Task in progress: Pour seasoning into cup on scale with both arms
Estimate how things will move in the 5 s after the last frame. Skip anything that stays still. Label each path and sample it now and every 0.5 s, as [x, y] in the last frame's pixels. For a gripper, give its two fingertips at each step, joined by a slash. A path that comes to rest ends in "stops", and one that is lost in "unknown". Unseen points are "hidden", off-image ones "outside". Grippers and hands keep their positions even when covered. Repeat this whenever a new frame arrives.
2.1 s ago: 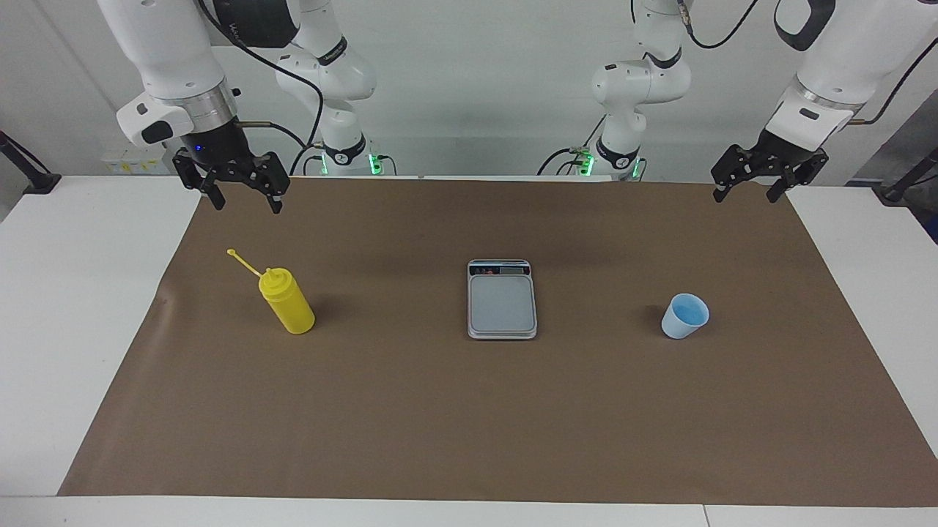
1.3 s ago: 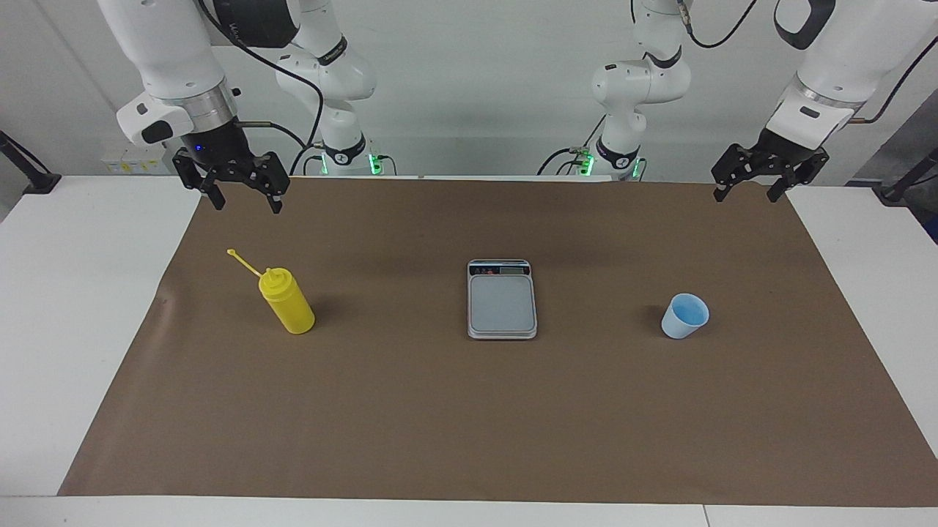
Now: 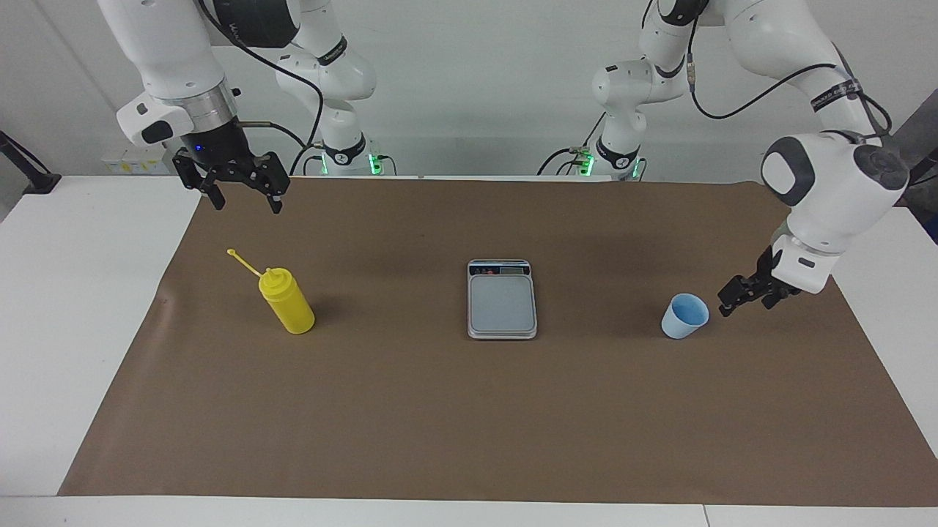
blue cup: [684, 316] [684, 316] [684, 316] [685, 316] [691, 309] [623, 290] [551, 288] [508, 288] stops
robot's left gripper: [726, 311]/[765, 304] [686, 317]/[721, 307] [683, 315]/[716, 305] [693, 315]/[698, 313] [711, 307]/[712, 307] [636, 287]/[637, 287] [549, 277]/[550, 277] [523, 288]/[524, 288] [516, 286]/[517, 285] [518, 288]/[526, 286] [581, 275]/[624, 268]
robot's right gripper: [222, 206]/[276, 209] [222, 206]/[276, 209] [222, 206]/[276, 209] [222, 206]/[276, 209] [222, 206]/[276, 209] [222, 206]/[276, 209] [225, 205]/[278, 209] [221, 207]/[275, 208] [208, 220]/[263, 212] [198, 240]/[248, 219] [196, 257]/[238, 229]

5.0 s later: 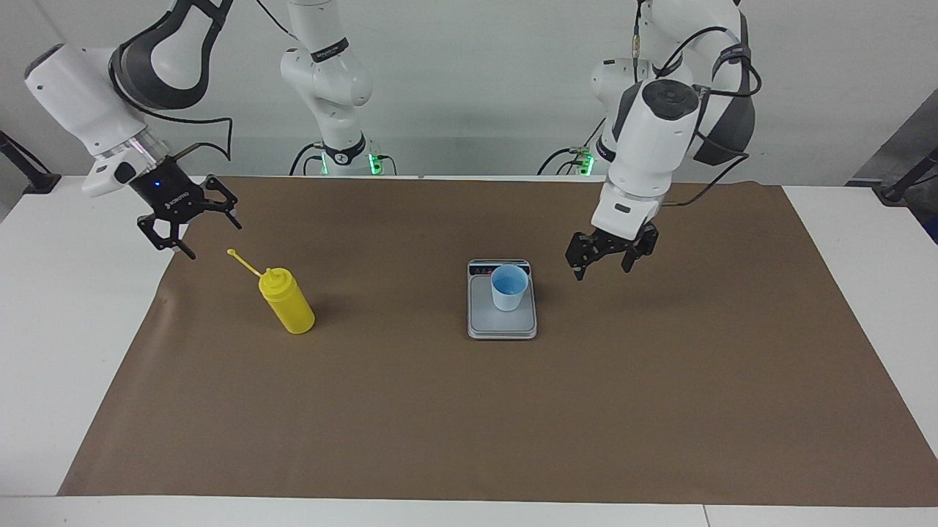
yellow squeeze bottle: [286, 300] [286, 300] [286, 300] [286, 300] [288, 303] [292, 310] [309, 319] [346, 319] [384, 315] [413, 312] [429, 306]
robot's left gripper: [581, 275]/[623, 268] [655, 244]/[701, 238] [698, 228]/[746, 225] [709, 224]/[757, 223] [725, 204]/[776, 203] stops
robot's right gripper: [195, 256]/[238, 229] [227, 277]/[261, 248] [242, 300]/[276, 272] [273, 318]/[304, 289] [278, 333]/[310, 303] [291, 333]/[313, 311] [306, 344]/[324, 326] [356, 346]/[374, 329] [381, 342]/[397, 325] [407, 337]/[417, 322] [430, 330]/[431, 316]

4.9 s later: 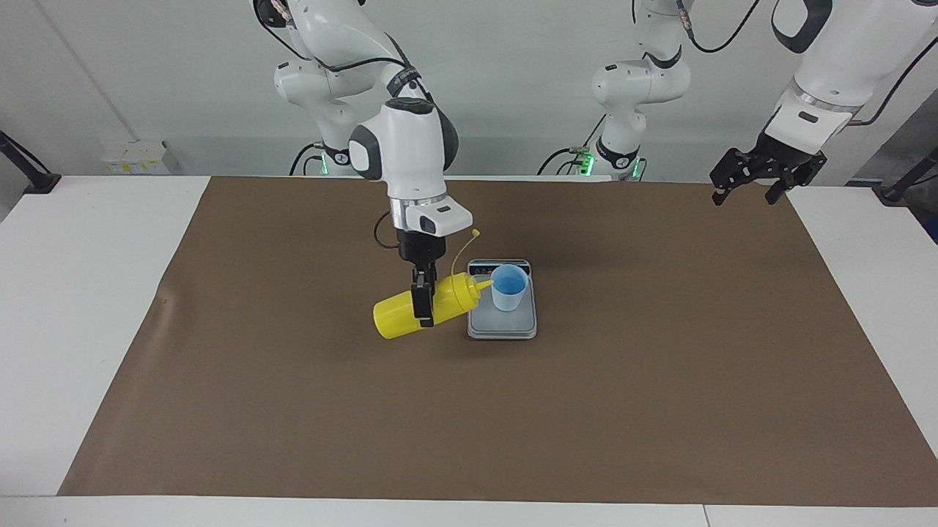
yellow squeeze bottle: [427, 306] [443, 304] [455, 300] [458, 296] [458, 295] [460, 293] [456, 288] [444, 283] [418, 278] [366, 275] [327, 288]
robot's right gripper: [426, 330]/[428, 315] [446, 326]/[438, 313] [464, 322]/[451, 310] [463, 316]/[449, 305] [462, 316]/[448, 305] [467, 314]/[452, 303] [466, 308]/[452, 297] [452, 303]/[443, 292] [413, 301]/[417, 286] [362, 299]/[376, 281] [326, 315]/[342, 296]

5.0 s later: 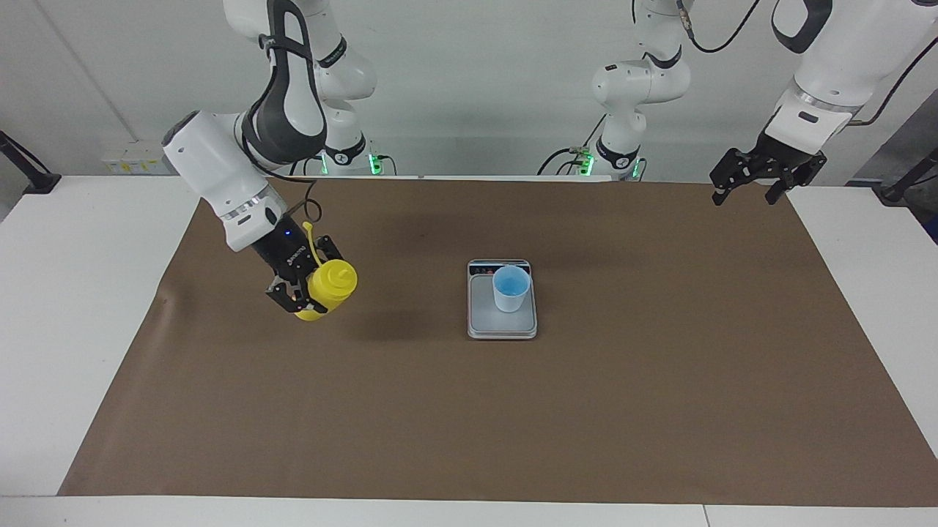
yellow squeeze bottle: [327, 288] [322, 298] [315, 303] [312, 309] [309, 310] [299, 309] stops
robot's right gripper: [326, 314]/[342, 296] [322, 323]/[341, 306] [319, 326]/[338, 311] [311, 330]/[338, 308] [304, 330]/[339, 303] [279, 329]/[318, 309] [276, 325]/[315, 308] [274, 315]/[312, 299] [249, 299]/[289, 288] [211, 290]/[253, 283] [140, 298]/[188, 293]

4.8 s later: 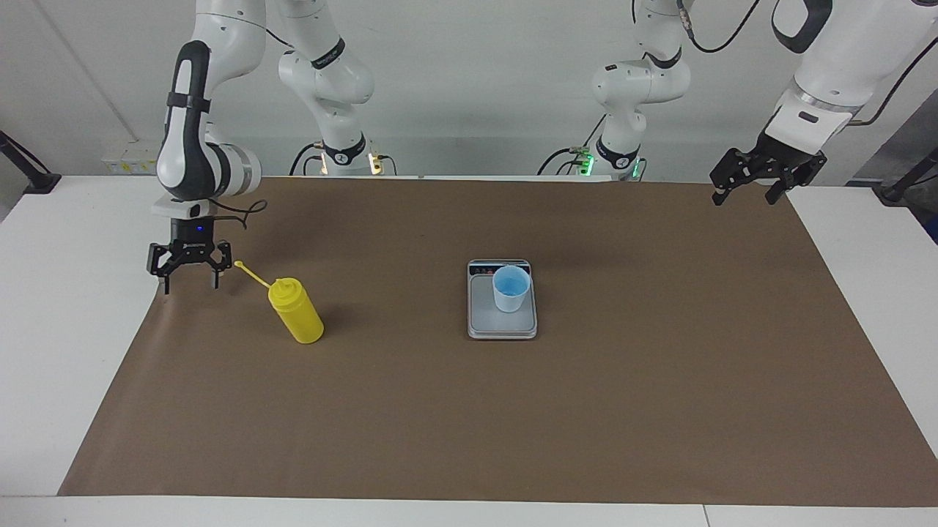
robot's right gripper: [165, 294]/[211, 288] [70, 312]/[123, 308] outside/[46, 327] [22, 340]/[49, 338] [89, 345]/[95, 336] [111, 338]/[156, 310] [145, 305]/[213, 286] [208, 248]/[271, 244] [232, 205]/[287, 208] [239, 201]/[292, 208] [244, 188]/[297, 194]

